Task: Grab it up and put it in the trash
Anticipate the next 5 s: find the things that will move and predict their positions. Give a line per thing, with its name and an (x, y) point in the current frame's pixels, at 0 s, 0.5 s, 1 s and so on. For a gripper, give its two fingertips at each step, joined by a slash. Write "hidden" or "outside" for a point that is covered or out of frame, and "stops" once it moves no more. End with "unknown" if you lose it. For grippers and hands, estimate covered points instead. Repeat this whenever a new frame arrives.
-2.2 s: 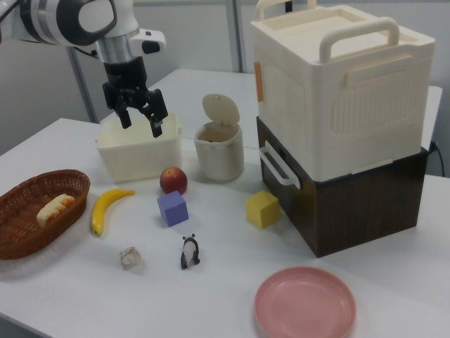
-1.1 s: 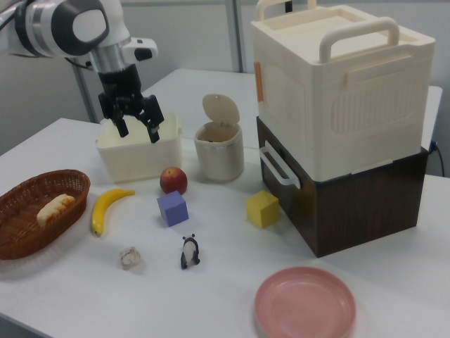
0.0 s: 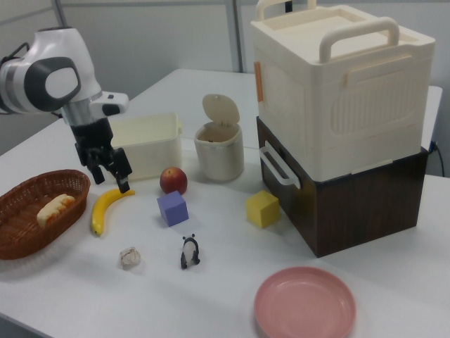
crumpled paper ball: (130, 257) (130, 257) (130, 257) (130, 257) (130, 257) (130, 257) (130, 257) (130, 257) (129, 257) (130, 247) (135, 219)
gripper: (125, 192)/(102, 185) (121, 220)/(99, 211) (131, 229)/(109, 220) (140, 236)/(115, 228) (137, 242)/(111, 235) (135, 247)/(110, 239) (133, 252)/(108, 244) (134, 259)/(109, 250) (139, 256)/(114, 247) (139, 259)/(114, 251) (132, 259)/(124, 256)

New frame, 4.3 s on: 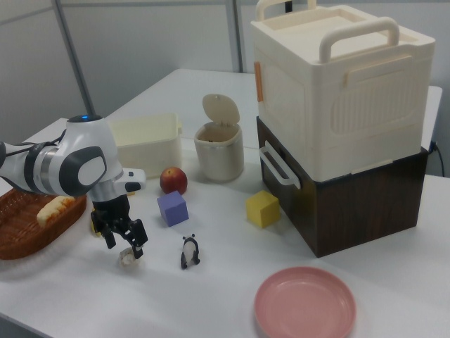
crumpled paper ball: (128, 257) (133, 230) (138, 202) (149, 175) (177, 150) (204, 126) (209, 127) (213, 127) hidden hidden hidden
gripper: (139, 258)/(114, 249) (137, 261)/(118, 255) (134, 249)/(129, 247) (151, 168)/(145, 166) (184, 137)/(178, 135) (206, 126)/(201, 124) (215, 123)/(209, 121) (214, 131)/(207, 129) (222, 133)/(200, 130) (226, 126)/(201, 122) (178, 112)/(153, 108)

